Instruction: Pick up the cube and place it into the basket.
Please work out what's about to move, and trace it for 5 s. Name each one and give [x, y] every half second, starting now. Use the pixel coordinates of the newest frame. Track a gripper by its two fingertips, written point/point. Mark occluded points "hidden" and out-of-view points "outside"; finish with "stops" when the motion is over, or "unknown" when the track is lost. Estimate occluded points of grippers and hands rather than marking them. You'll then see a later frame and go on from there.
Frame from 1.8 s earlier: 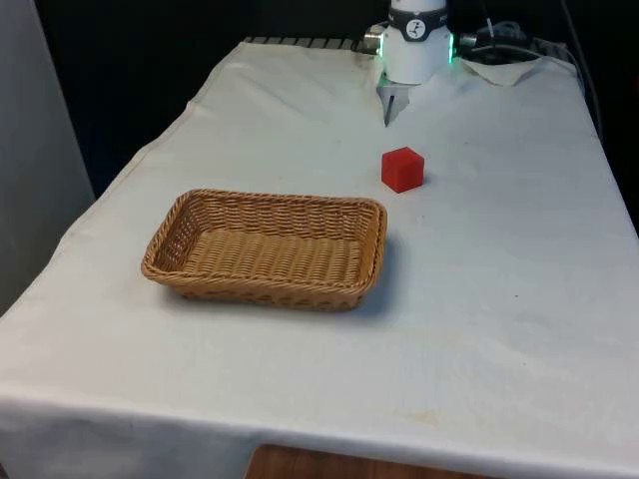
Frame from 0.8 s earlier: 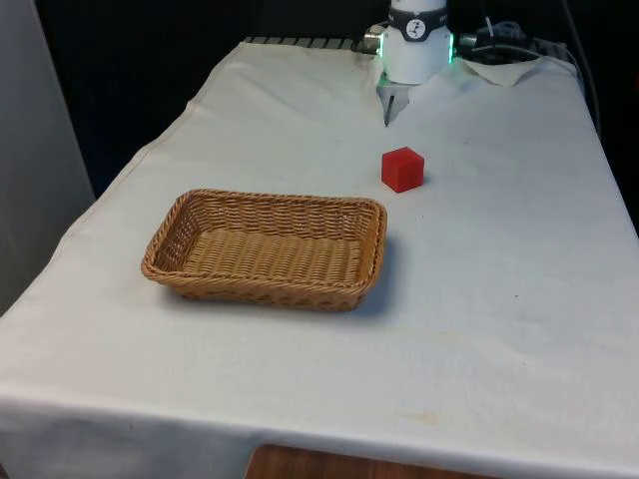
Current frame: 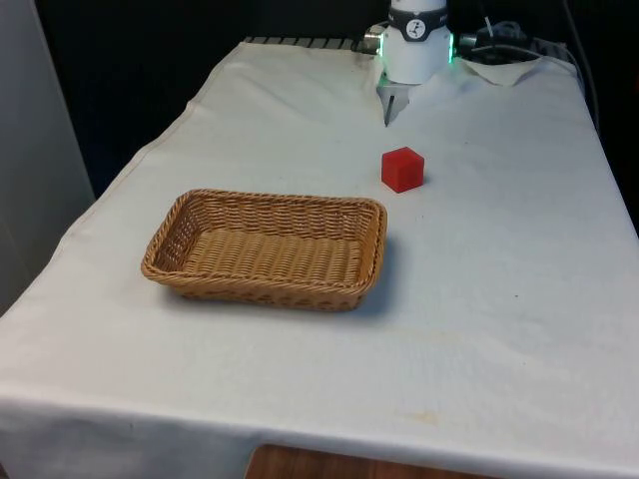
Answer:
black two-finger gripper: outside outside outside outside outside [379, 21]/[435, 40] [382, 32]/[436, 53] [387, 50]/[435, 74] [393, 66]/[436, 92] [400, 84]/[438, 112] [405, 91]/[439, 119]

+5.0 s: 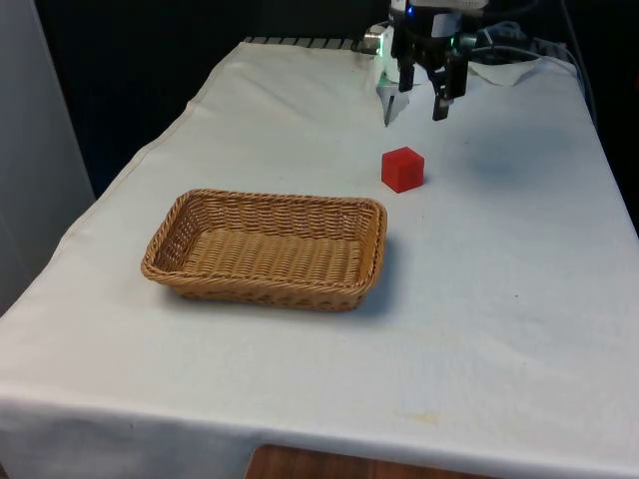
black two-finger gripper: [405, 91]/[439, 119] [411, 106]/[442, 134] [406, 116]/[438, 143] [401, 127]/[434, 152] [394, 137]/[428, 161] [383, 142]/[416, 166] [378, 148]/[413, 170] [378, 151]/[415, 174] [381, 153]/[418, 176] [381, 160]/[418, 183] [381, 160]/[418, 183]

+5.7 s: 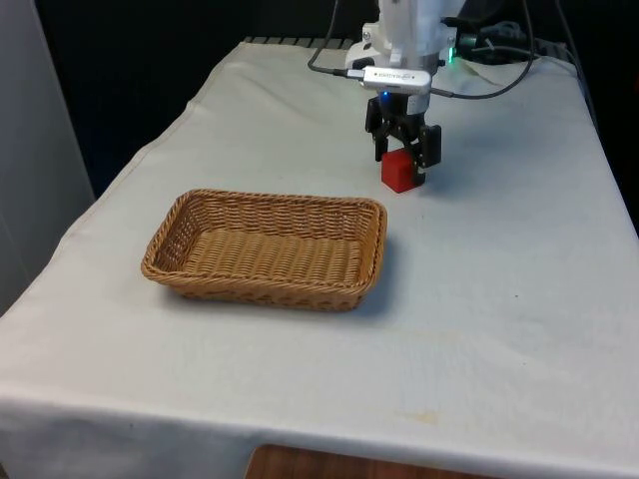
red cube: [402, 170] [401, 170] [403, 150] [406, 128] [410, 106] [408, 87] [403, 78] [398, 75] [395, 76] stops
black two-finger gripper: [381, 161]/[418, 184] [387, 165]/[413, 183] [391, 146]/[414, 164] [393, 124]/[419, 142] [395, 102]/[424, 118] [391, 83]/[423, 100] [385, 75]/[420, 90] [379, 74]/[416, 87] [375, 76]/[414, 87] [373, 80]/[413, 88] [370, 86]/[411, 90]

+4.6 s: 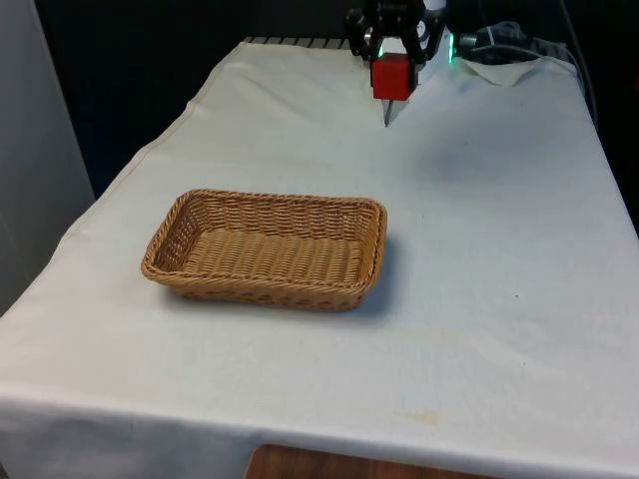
red cube: [393, 77] [390, 79] [380, 85] [367, 94] [354, 107] [342, 124] [330, 142] [313, 157] [300, 178] [289, 195] [285, 199]
black two-finger gripper: [372, 81]/[412, 88] [369, 87]/[410, 91] [360, 95]/[402, 98] [345, 105]/[388, 107] [332, 119]/[376, 121] [320, 136]/[365, 137] [308, 154]/[353, 155] [292, 170]/[337, 171] [277, 191]/[323, 192] [266, 209]/[313, 208] [263, 213]/[309, 212]

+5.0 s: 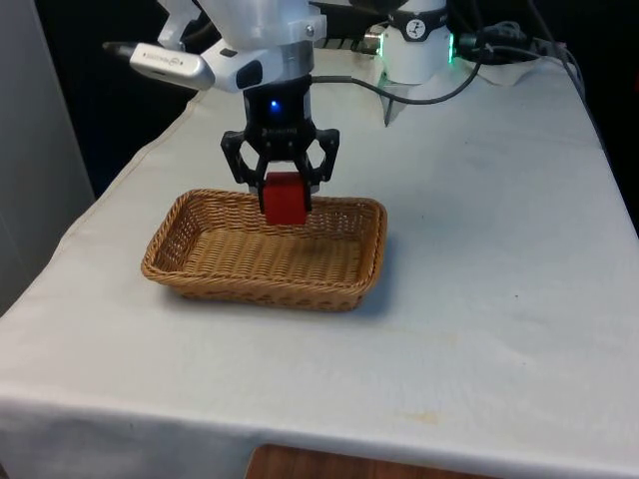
red cube: [285, 199] [285, 208] [285, 222] [285, 237] stops
black two-finger gripper: [263, 213]/[309, 212] [263, 222]/[310, 221] [264, 237]/[309, 236] [264, 252]/[309, 251] [264, 255]/[309, 254] [263, 255]/[308, 254] [263, 254]/[308, 253] [263, 254]/[308, 253] [263, 256]/[308, 254] [259, 252]/[312, 250] [252, 244]/[319, 242]

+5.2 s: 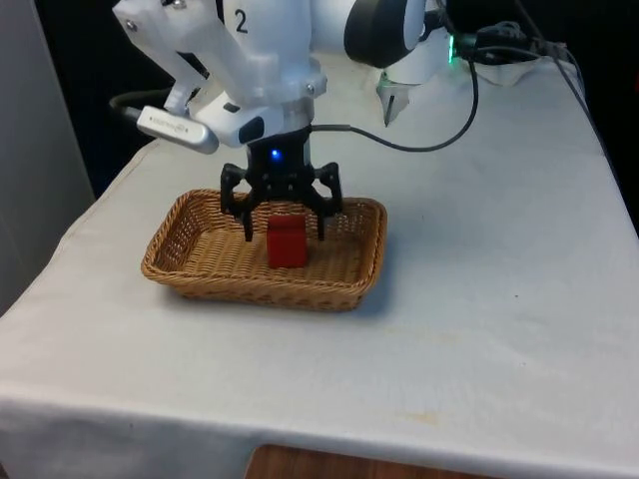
black two-finger gripper: [249, 241]/[321, 239] [249, 229]/[322, 227] [247, 210]/[322, 208] [246, 191]/[323, 188] [255, 175]/[332, 170] [263, 160]/[341, 152] [274, 150]/[352, 141] [288, 145]/[365, 136] [303, 141]/[379, 132] [316, 136]/[390, 124] [323, 133]/[395, 120]

